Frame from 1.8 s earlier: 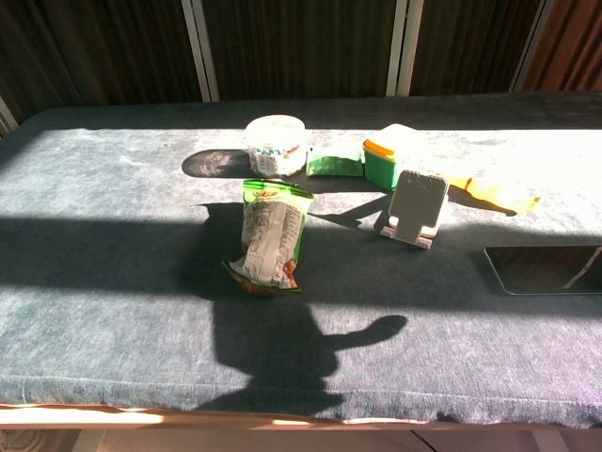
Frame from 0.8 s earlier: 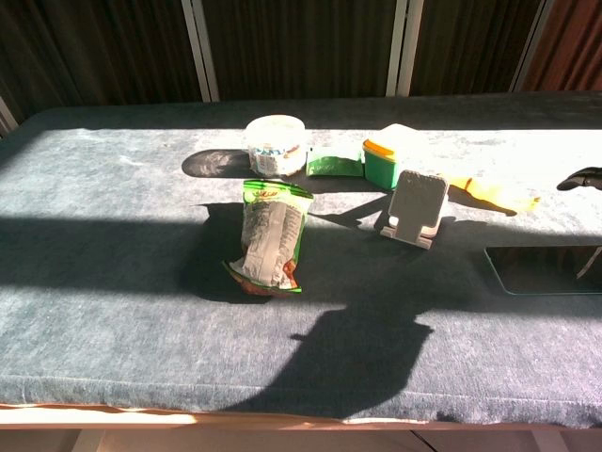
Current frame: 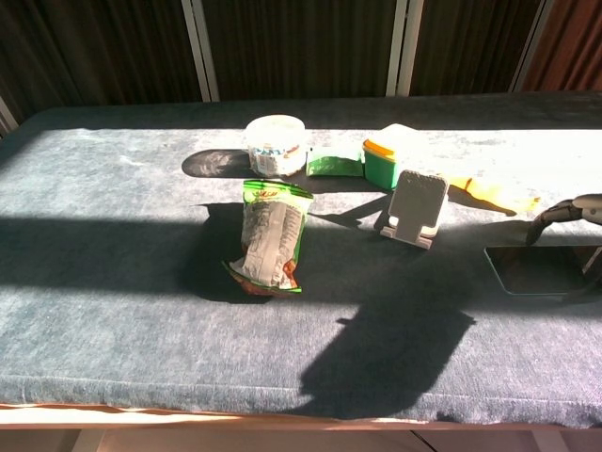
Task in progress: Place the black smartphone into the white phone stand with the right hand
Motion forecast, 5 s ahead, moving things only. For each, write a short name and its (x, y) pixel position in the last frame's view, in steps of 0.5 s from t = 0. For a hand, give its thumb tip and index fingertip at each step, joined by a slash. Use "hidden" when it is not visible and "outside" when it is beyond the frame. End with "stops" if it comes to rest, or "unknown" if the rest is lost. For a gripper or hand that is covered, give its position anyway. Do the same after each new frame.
black smartphone: (567, 269) (568, 271) (569, 271) (570, 271) (570, 272) (572, 272) (581, 265) (587, 250) (591, 225) (573, 163) (503, 103)
five-fingered robot hand: (567, 300)/(528, 243) (560, 301)/(531, 250) (558, 302)/(532, 250) (558, 302)/(534, 250) (561, 303)/(536, 250) (568, 304)/(537, 250) (577, 298)/(546, 242) (576, 283)/(554, 226) (576, 259)/(559, 201) (574, 201)/(543, 144) (521, 136)/(468, 87)

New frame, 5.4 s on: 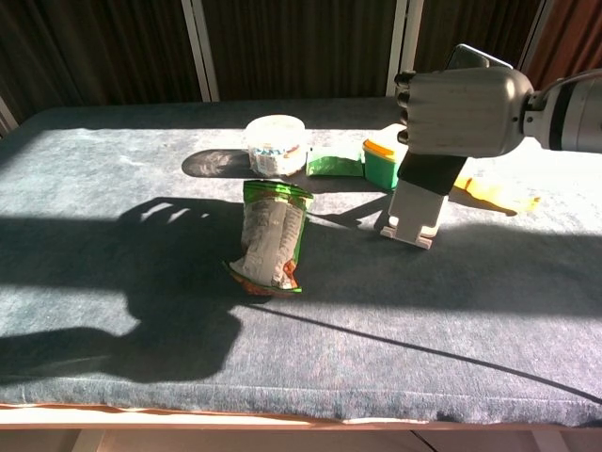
black smartphone: (453, 122) (467, 125) (475, 127) (454, 136) (459, 146) (452, 162) (440, 172) (439, 174) (440, 172) (441, 167) (446, 156)
five-fingered robot hand: (482, 135)/(428, 97) (494, 140)/(438, 99) (502, 145)/(443, 99) (482, 152)/(420, 107) (486, 161)/(420, 116) (480, 175)/(414, 132) (469, 185)/(402, 141) (467, 187)/(399, 143) (469, 184)/(401, 140) (470, 179)/(403, 135) (475, 169)/(405, 127)

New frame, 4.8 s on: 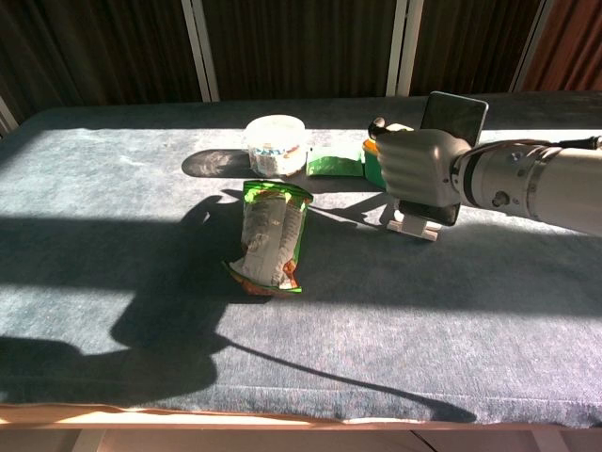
black smartphone: (443, 161) (451, 148) (442, 153) (445, 156) (441, 155) (435, 159) (436, 162) (436, 164) (440, 163) (441, 165) (436, 169)
five-fingered robot hand: (471, 173)/(403, 130) (481, 164)/(408, 122) (473, 169)/(398, 133) (479, 173)/(400, 136) (473, 173)/(397, 134) (467, 177)/(393, 136) (465, 183)/(395, 137) (464, 186)/(388, 138) (466, 186)/(381, 137) (468, 182)/(373, 135) (448, 163)/(354, 106)

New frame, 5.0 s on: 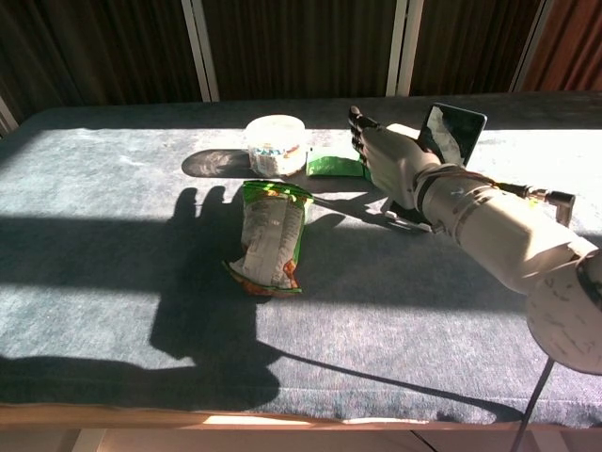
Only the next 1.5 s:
five-fingered robot hand: (450, 167)/(355, 110) (429, 115)/(351, 54) (542, 90)/(489, 52) outside

